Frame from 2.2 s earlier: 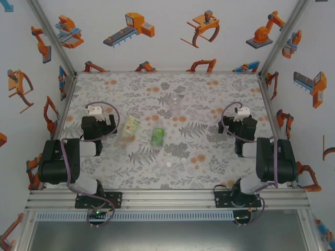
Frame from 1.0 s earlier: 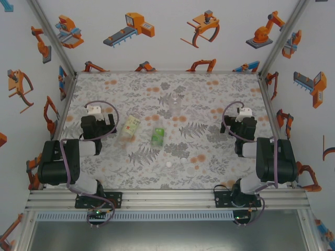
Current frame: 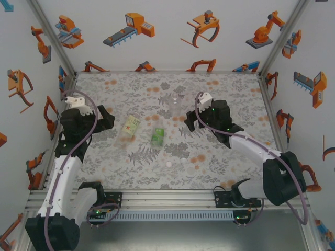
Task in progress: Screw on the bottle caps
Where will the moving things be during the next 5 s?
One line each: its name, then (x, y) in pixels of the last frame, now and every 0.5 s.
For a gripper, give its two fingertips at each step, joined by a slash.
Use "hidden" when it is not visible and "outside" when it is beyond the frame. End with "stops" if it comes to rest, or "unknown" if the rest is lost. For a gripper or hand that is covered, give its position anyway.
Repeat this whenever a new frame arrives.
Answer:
clear unlabeled plastic bottle: (175, 105) (175, 105) (175, 105) (178, 103) (184, 100) (187, 99) (180, 105) (172, 111) (164, 112) (162, 109) (159, 106)
robot's left gripper: (93, 114)/(110, 109) (97, 114)/(114, 113) (93, 113)/(111, 113) (95, 115)/(113, 115) (98, 116)/(115, 113) (122, 109)/(136, 109) (152, 104)/(159, 118) (166, 112)/(169, 128) (169, 117)/(169, 128) (166, 115)/(167, 126) (159, 103)/(164, 114)
robot's right gripper: (185, 114)/(199, 106) (178, 108)/(191, 101) (170, 97)/(182, 91) (170, 100)/(178, 95) (171, 99)/(179, 94) (176, 98)/(185, 93) (172, 108)/(179, 103) (163, 110)/(168, 104) (157, 112)/(162, 105) (163, 114)/(171, 104) (178, 129)/(190, 119)

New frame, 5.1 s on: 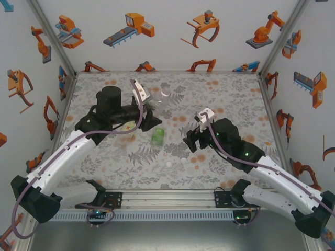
clear unlabeled plastic bottle: (159, 105) (158, 107) (154, 107) (149, 106) (142, 107) (133, 110) (128, 111) (125, 111) stops
robot's left gripper: (158, 104)/(163, 115) (157, 107)/(163, 116) (156, 110)/(162, 119) (150, 110)/(157, 119) (143, 107)/(152, 114) (133, 107)/(143, 113) (127, 111)/(137, 117) (124, 111)/(134, 116) stops
robot's right gripper: (183, 131)/(195, 122) (190, 144)/(202, 136) (185, 149)/(195, 142) (180, 146)/(190, 143) (170, 147)/(180, 144) (165, 156)/(174, 153) (162, 156)/(169, 154) stops

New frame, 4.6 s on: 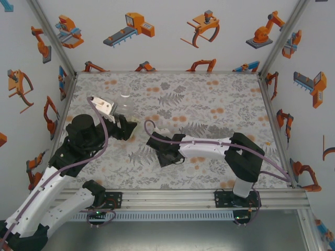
clear unlabeled plastic bottle: (124, 110) (124, 110) (124, 110) (124, 108) (130, 101) (135, 98) (138, 101) (141, 104) (138, 107) (130, 109) (126, 111)
robot's left gripper: (124, 110)/(134, 115) (123, 110)/(134, 115) (123, 110)/(134, 115) (124, 111)/(134, 116) (132, 103)/(142, 108) (140, 100)/(149, 104) (148, 101)/(156, 105) (145, 108)/(152, 112) (142, 109)/(150, 115) (130, 110)/(139, 116) (127, 112)/(137, 118)
robot's right gripper: (161, 156)/(169, 154) (161, 156)/(169, 154) (163, 156)/(169, 154) (166, 157)/(169, 156) (167, 156)/(170, 155) (168, 150)/(171, 150) (166, 156)/(168, 156) (161, 154)/(164, 155) (165, 150)/(170, 151) (163, 152)/(170, 151) (160, 156)/(168, 154)

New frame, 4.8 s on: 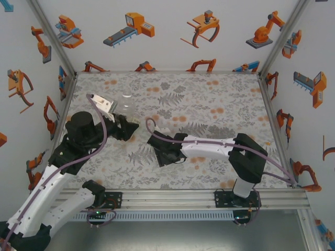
robot's right gripper: (160, 156)/(168, 153) (161, 155)/(170, 153) (177, 153)/(185, 151) stops

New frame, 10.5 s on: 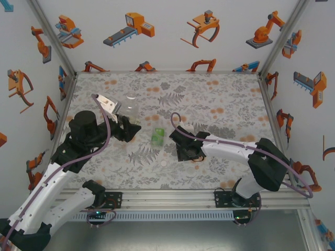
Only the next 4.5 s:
robot's right gripper: (180, 150)/(188, 149) (180, 151)/(188, 150) (181, 152)/(188, 151) (182, 150)/(185, 150) (190, 145)/(195, 147) (185, 142)/(193, 143) (183, 148)/(191, 148) stops

